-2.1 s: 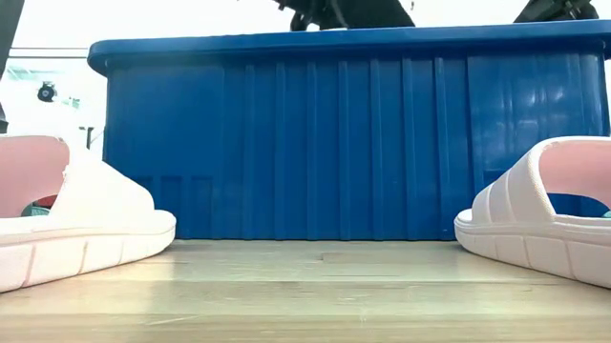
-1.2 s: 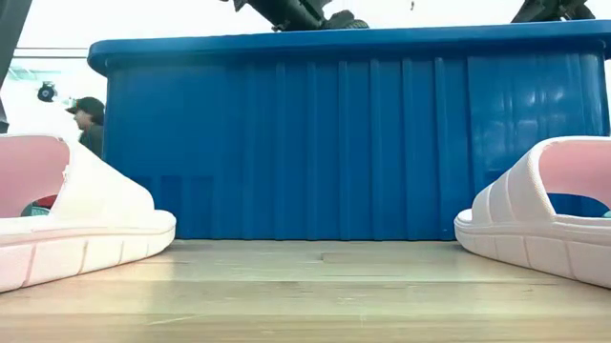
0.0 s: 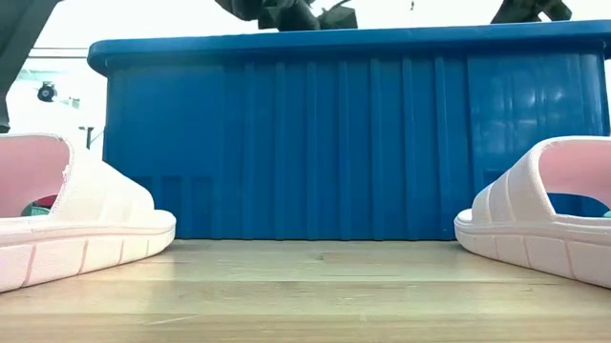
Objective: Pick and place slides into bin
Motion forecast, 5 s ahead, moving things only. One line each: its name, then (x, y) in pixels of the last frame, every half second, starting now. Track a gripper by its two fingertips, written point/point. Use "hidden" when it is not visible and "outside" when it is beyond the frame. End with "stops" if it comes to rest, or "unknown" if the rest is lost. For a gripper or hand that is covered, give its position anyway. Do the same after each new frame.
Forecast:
left gripper: (339, 98)/(347, 95) (353, 101)/(360, 98) (366, 103)/(374, 100) (376, 107)/(384, 104) (373, 120)/(381, 117) (363, 142)/(370, 139) (352, 164)/(359, 161) (345, 174)/(353, 171) (338, 177)/(354, 173) (331, 179)/(357, 173) (333, 174)/(362, 168)

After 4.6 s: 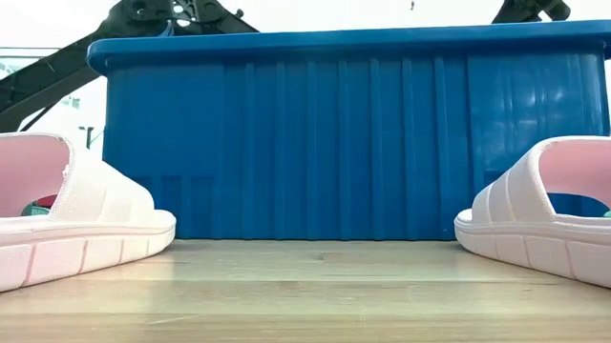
left gripper: (329, 179)/(358, 173) (334, 173)/(363, 167) (339, 166)/(368, 161) (344, 160)/(372, 154) (365, 93)/(396, 87) (368, 59)/(403, 52) outside outside outside outside outside
right gripper: (477, 50)/(517, 50) (477, 50)/(517, 50) (477, 50)/(517, 50) (477, 50)/(517, 50) (477, 50)/(517, 50) (476, 49)/(514, 50) (472, 45)/(506, 46) (470, 40)/(500, 41) outside outside outside

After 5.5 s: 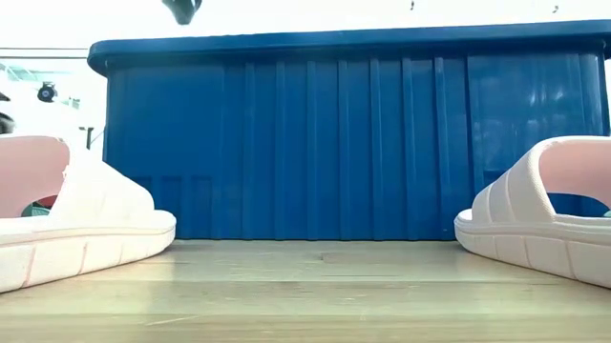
pink slide sandal: (559, 215) (559, 215) (559, 215) (558, 215) (555, 215) (552, 213) (554, 206) (555, 193) (554, 144) (552, 86) (495, 38)
right gripper: outside outside (590, 129)/(609, 122) (544, 164)/(600, 156) (544, 175)/(595, 171) (554, 176)/(591, 177) (567, 168)/(577, 170) (562, 153)/(571, 155) outside outside outside

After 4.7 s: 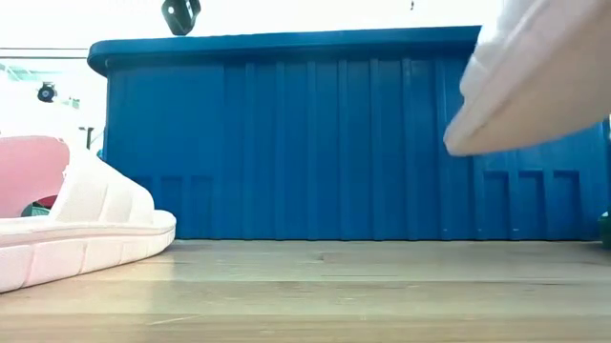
pink slide sandal: (552, 63) (458, 21) hidden hidden hidden hidden hidden hidden (333, 1) (346, 7) (351, 14)

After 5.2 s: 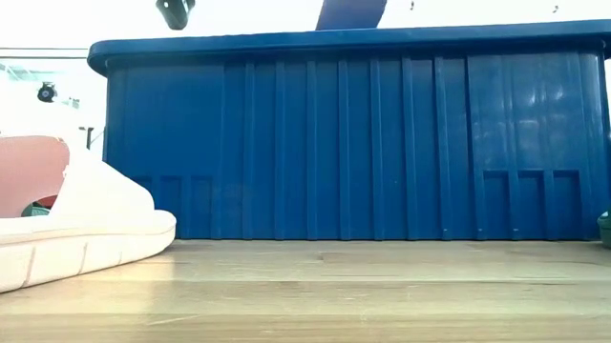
pink slide sandal: (350, 17) (351, 55) hidden hidden hidden hidden hidden hidden hidden hidden hidden
right gripper: outside (347, 61)/(357, 61) (347, 94)/(356, 94) (346, 112)/(356, 112) (347, 119)/(357, 119) (349, 119)/(358, 119) (350, 121)/(359, 121) (351, 129)/(361, 129) (353, 138)/(363, 138) (357, 148)/(366, 148) (360, 159)/(370, 159)

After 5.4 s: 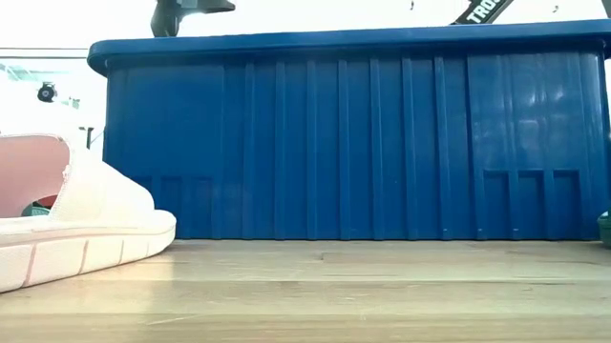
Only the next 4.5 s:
right gripper: (363, 167)/(372, 167) (365, 170)/(374, 170) (367, 175)/(376, 175) (365, 176)/(380, 176) (358, 176)/(387, 176) (356, 176)/(389, 176) (357, 172)/(391, 172) (359, 166)/(393, 166) (367, 138)/(401, 138) (368, 95)/(403, 95)

